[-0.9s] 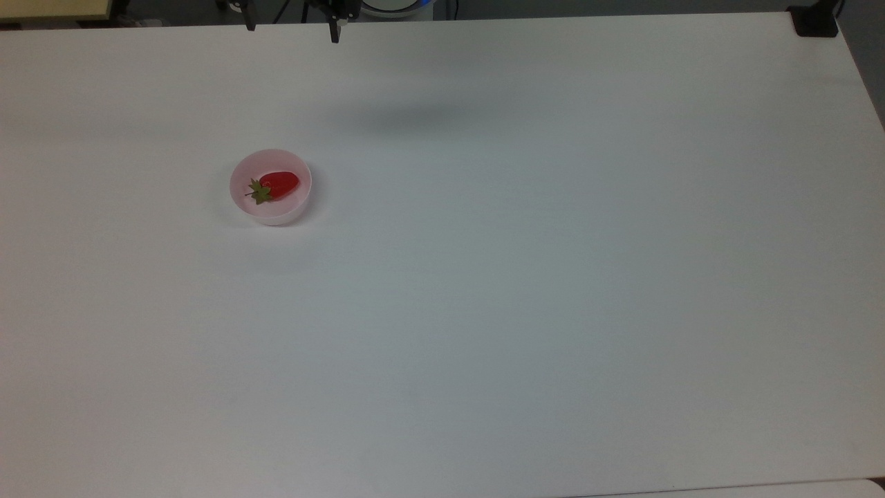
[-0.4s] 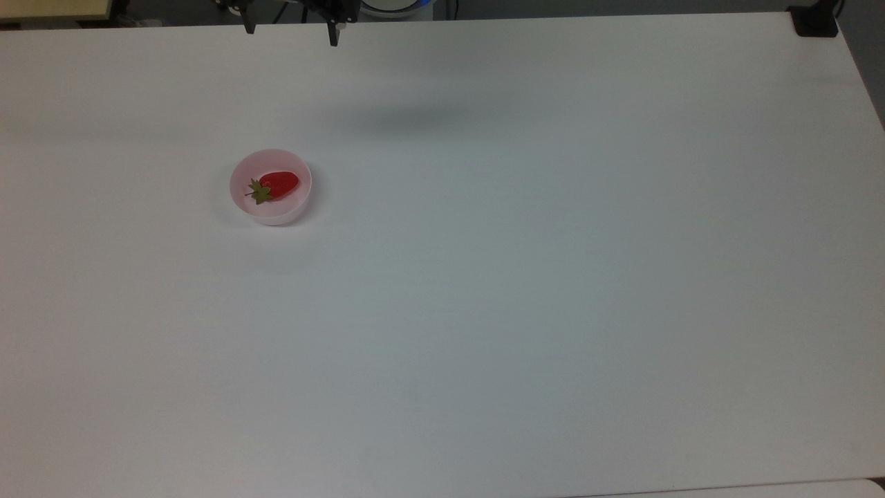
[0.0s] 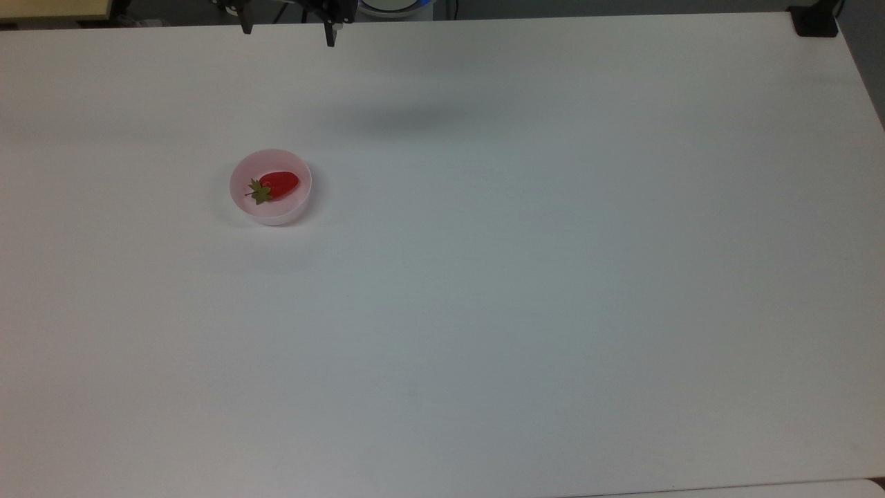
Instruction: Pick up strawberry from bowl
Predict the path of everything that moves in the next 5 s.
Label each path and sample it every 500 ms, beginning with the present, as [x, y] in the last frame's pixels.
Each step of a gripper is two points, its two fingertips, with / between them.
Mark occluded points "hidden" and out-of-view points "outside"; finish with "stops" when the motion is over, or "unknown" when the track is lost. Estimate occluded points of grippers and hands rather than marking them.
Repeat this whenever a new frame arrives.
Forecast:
gripper: [253, 30]/[327, 40] [223, 54]/[294, 67] [214, 114]/[273, 128] [231, 157]/[274, 172] [243, 174]/[278, 187] [246, 174]/[280, 188] [244, 166]/[279, 181] [253, 169]/[287, 185] [260, 187]/[293, 204] [262, 188]/[300, 207] [268, 191]/[302, 207]

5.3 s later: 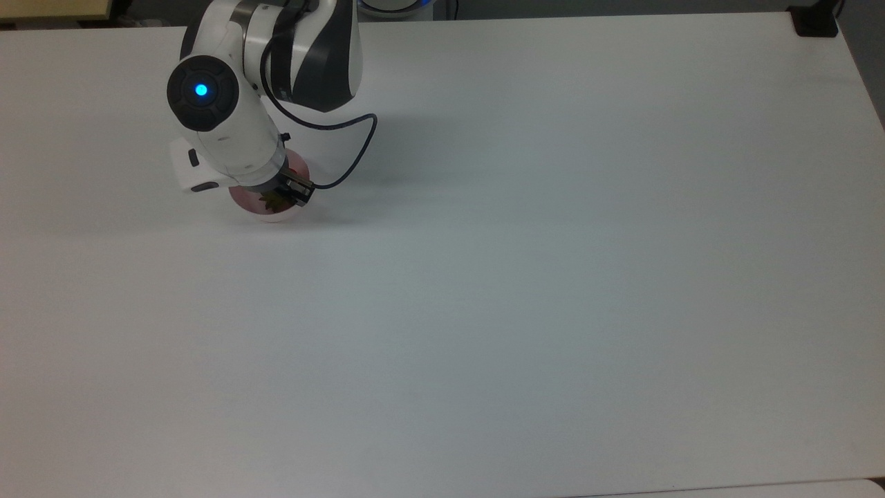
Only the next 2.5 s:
red strawberry: [272, 190] [256, 175] [179, 180] [124, 199] [129, 206] [134, 201]
gripper: [272, 192]/[296, 204] [256, 176]/[282, 187] [156, 175]/[186, 178] [117, 211]/[149, 214] [94, 189]/[160, 195] [239, 98]/[314, 112]

